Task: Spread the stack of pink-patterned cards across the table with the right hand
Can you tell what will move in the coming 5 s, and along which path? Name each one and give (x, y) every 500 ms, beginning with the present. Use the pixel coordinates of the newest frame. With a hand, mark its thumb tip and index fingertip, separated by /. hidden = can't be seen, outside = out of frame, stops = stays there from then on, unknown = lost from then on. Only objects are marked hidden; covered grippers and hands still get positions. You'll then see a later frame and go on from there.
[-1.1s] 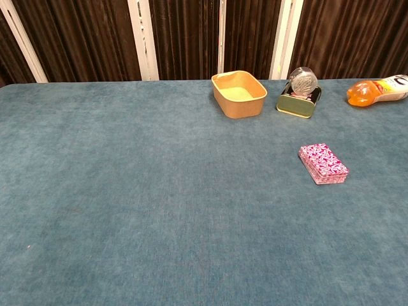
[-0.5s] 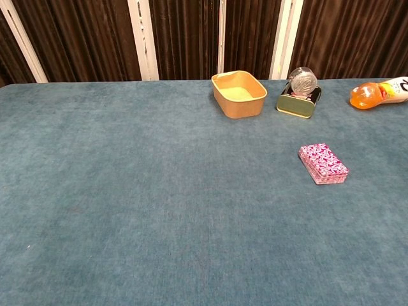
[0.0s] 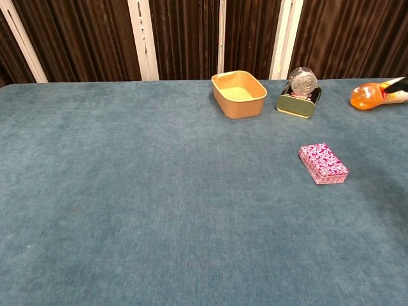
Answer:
pink-patterned card stack: (324, 161) (324, 161) (324, 161) (325, 162) (329, 161) (336, 154) (363, 153) (366, 159) (363, 159) (365, 159) (340, 149)
pink-patterned card stack: (323, 164) (323, 164) (323, 164) (323, 164) (325, 163) (330, 157) (356, 155) (360, 161) (360, 161) (360, 161) (355, 160)
right robot hand: (407, 145)/(385, 91) (347, 169)/(312, 117) (331, 178)/(302, 132) (330, 183)/(302, 139) (330, 181)/(308, 147) (337, 174)/(316, 139) (361, 172)/(342, 138) (363, 177)/(345, 144) (367, 177)/(345, 141) (368, 176)/(351, 144) (345, 166)/(326, 132)

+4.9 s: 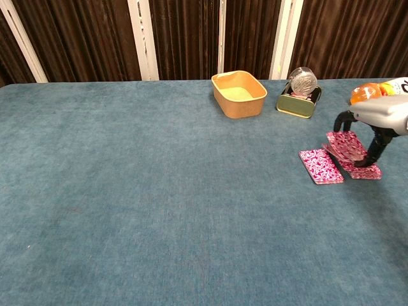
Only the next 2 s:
pink-patterned card stack: (350, 148) (299, 155) (272, 166) (270, 171) (270, 171)
right robot hand: (355, 164)/(336, 131) (305, 174)/(285, 139) (281, 186)/(259, 148) (312, 189)/(278, 133) (389, 170)/(347, 101)

